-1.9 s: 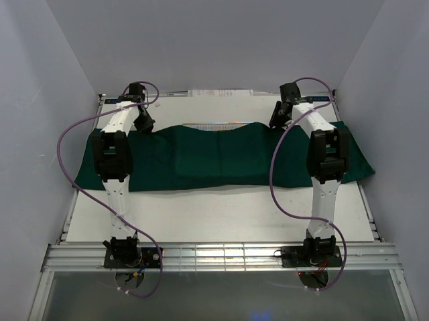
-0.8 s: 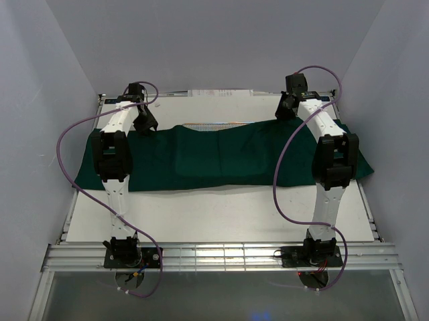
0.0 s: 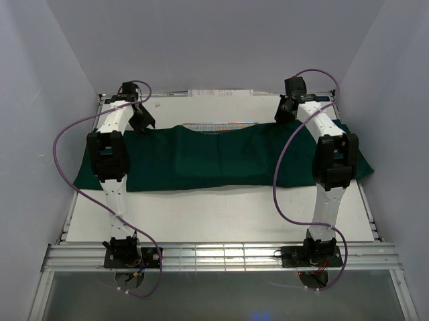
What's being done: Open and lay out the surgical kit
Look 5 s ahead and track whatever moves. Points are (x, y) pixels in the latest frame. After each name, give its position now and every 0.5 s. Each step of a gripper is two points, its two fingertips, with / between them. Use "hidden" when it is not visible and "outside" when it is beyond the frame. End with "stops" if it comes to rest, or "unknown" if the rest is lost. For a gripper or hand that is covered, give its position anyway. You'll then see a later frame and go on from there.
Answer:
green surgical drape: (222, 157) (222, 157) (222, 157) (222, 157) (222, 157) (221, 157) (221, 157) (222, 156) (221, 156) (224, 159) (225, 165)
robot's left gripper: (146, 134)/(154, 128) (147, 132)/(154, 125) (147, 130)/(154, 124) (154, 130)/(160, 124) (152, 135)/(160, 129) (152, 137)/(160, 131) (156, 134)/(157, 133) (155, 131)/(155, 131) (148, 122)/(148, 122) (139, 131)/(139, 131) (117, 186)/(117, 186)
robot's right gripper: (278, 121)/(278, 121) (278, 121)/(279, 121) (278, 123)/(278, 123) (278, 126)/(278, 126) (277, 126)/(277, 126) (277, 127)/(277, 127) (277, 127)/(277, 127) (281, 122)/(282, 122) (290, 116)/(291, 116) (299, 135)/(299, 135) (320, 185)/(321, 186)

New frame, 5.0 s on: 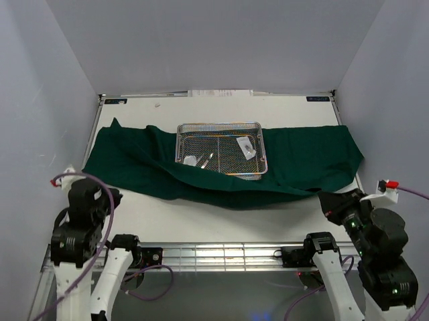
green surgical drape: (224, 166) (230, 174) (234, 180) (232, 180) (229, 180) (227, 181) (225, 181) (225, 181) (225, 181) (228, 182) (218, 185)
robot's left gripper: (117, 190)/(117, 190) (121, 194)/(134, 182) (137, 153)/(147, 146) (135, 146)/(144, 141) (130, 152)/(137, 148) (124, 154)/(133, 148) (117, 152)/(125, 147) (117, 151)/(121, 148) (118, 148)/(118, 148) (102, 148)/(102, 148) (70, 186)/(70, 186)
robot's right gripper: (320, 189)/(322, 190) (299, 218)/(316, 221) (289, 188)/(309, 192) (285, 182)/(305, 187) (285, 182)/(305, 188) (285, 183)/(305, 189) (285, 183)/(304, 189) (284, 182)/(303, 188) (284, 182)/(303, 188) (284, 180)/(304, 184) (295, 174)/(316, 174)

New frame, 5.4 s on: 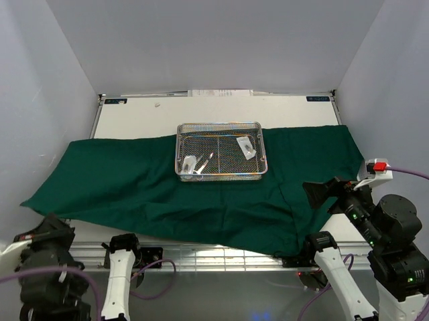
green surgical drape: (208, 188) (211, 193) (215, 196) (212, 195) (210, 194) (202, 185) (200, 180) (200, 177) (201, 177) (202, 176) (204, 172)
wire mesh tray: (221, 152) (221, 152) (221, 152) (221, 152) (221, 152) (217, 145) (214, 140) (212, 137) (212, 137) (213, 137) (216, 134)
flat white sealed packet: (246, 148) (246, 148) (246, 148) (246, 148) (246, 148) (243, 142) (241, 138) (239, 135) (239, 135) (240, 135) (243, 131)
small white pouch: (188, 166) (188, 167) (188, 168) (188, 168) (188, 168) (186, 159) (183, 153) (182, 150) (182, 150) (182, 150) (185, 147)
steel surgical instruments: (202, 166) (202, 166) (202, 167) (202, 167) (202, 167) (200, 158) (197, 153) (196, 150) (196, 150) (196, 150) (200, 146)
robot's left gripper: (49, 213)/(49, 212) (22, 245)/(33, 216) (100, 179)/(115, 161) (120, 166)/(133, 153) (119, 155)/(132, 143) (117, 138)/(131, 128) (116, 129)/(130, 119) (118, 130)/(133, 118) (123, 136)/(138, 124) (124, 136)/(139, 124) (126, 132)/(141, 120)
robot's right gripper: (304, 180)/(327, 180) (306, 179)/(330, 180) (292, 165)/(316, 171) (290, 143)/(310, 151) (288, 147)/(305, 153) (291, 135)/(306, 140) (292, 114)/(305, 119) (301, 120)/(314, 126) (308, 137)/(322, 142) (311, 138)/(316, 140) (318, 132)/(319, 132)

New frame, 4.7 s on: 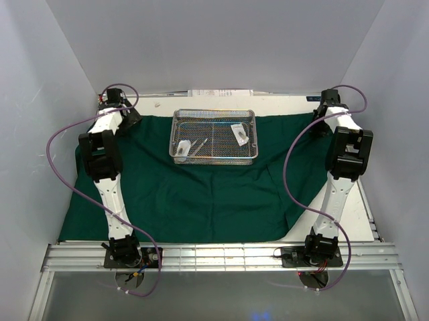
green surgical drape: (202, 176) (205, 170) (206, 168) (206, 169) (206, 170) (206, 170) (208, 170) (211, 171) (217, 174) stops
wire mesh tray: (213, 137) (218, 131) stops
flat white sealed packet: (240, 134) (244, 129) (246, 127) (246, 127) (246, 127) (246, 127) (246, 127) (246, 127) (246, 127) (246, 127) (241, 125)
small white pouch: (182, 150) (188, 144) stops
steel surgical instruments: (196, 150) (202, 144) stops
robot's left gripper: (124, 135)/(139, 124) (128, 127)/(143, 116) (132, 128)/(146, 115) (130, 135)/(144, 122) (125, 136)/(139, 123) (120, 130)/(134, 117) (120, 134)/(134, 121) (117, 135)/(130, 122) (114, 136)/(128, 123) (114, 136)/(128, 123) (110, 152)/(123, 137)
robot's right gripper: (313, 136)/(316, 137) (320, 129)/(321, 129) (317, 127)/(330, 131) (272, 138)/(286, 141) (273, 161)/(284, 164) (277, 159)/(281, 160) (291, 163)/(292, 163) (356, 185)/(356, 186) (381, 206)/(387, 219) (333, 162)/(350, 175) (310, 175)/(323, 186)

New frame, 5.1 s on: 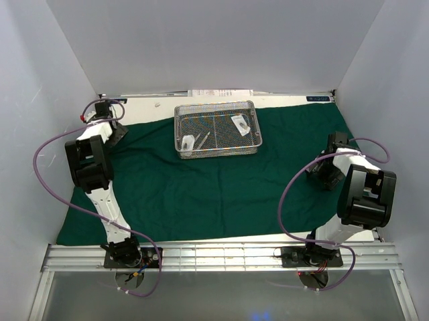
robot's left gripper: (108, 154)/(121, 139) (107, 137)/(120, 123) (119, 131)/(135, 120) (117, 131)/(132, 121) (116, 130)/(132, 120) (116, 127)/(132, 118) (107, 138)/(124, 126) (111, 184)/(128, 172) (109, 196)/(127, 183) (106, 205)/(124, 192) (102, 186)/(119, 171)
robot's right gripper: (309, 177)/(323, 188) (327, 185)/(337, 200) (313, 129)/(329, 137) (293, 118)/(306, 120) (296, 115)/(308, 119) (314, 112)/(326, 119) (297, 113)/(312, 116) (293, 153)/(309, 157) (302, 163)/(318, 170) (304, 165)/(320, 173) (304, 157)/(319, 163)

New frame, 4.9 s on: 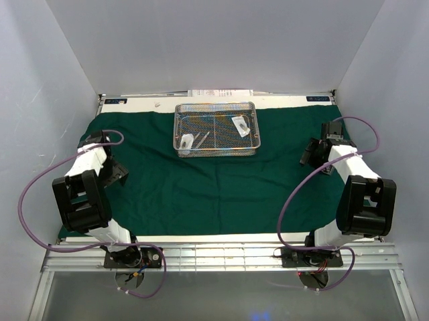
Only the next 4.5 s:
robot's left gripper: (104, 200)/(122, 185) (108, 154)/(125, 140) (115, 133)/(131, 120) (120, 131)/(136, 121) (121, 130)/(138, 120) (123, 130)/(139, 120) (124, 125)/(141, 116) (147, 122)/(165, 112) (166, 126)/(184, 117) (175, 135)/(192, 129)
robot's right gripper: (303, 165)/(319, 171) (304, 134)/(314, 137) (303, 124)/(311, 126) (305, 125)/(311, 125) (307, 125)/(307, 125) (317, 125)/(318, 125) (318, 125)/(320, 126) (272, 113)/(284, 117) (251, 130)/(263, 133) (253, 139)/(261, 141)

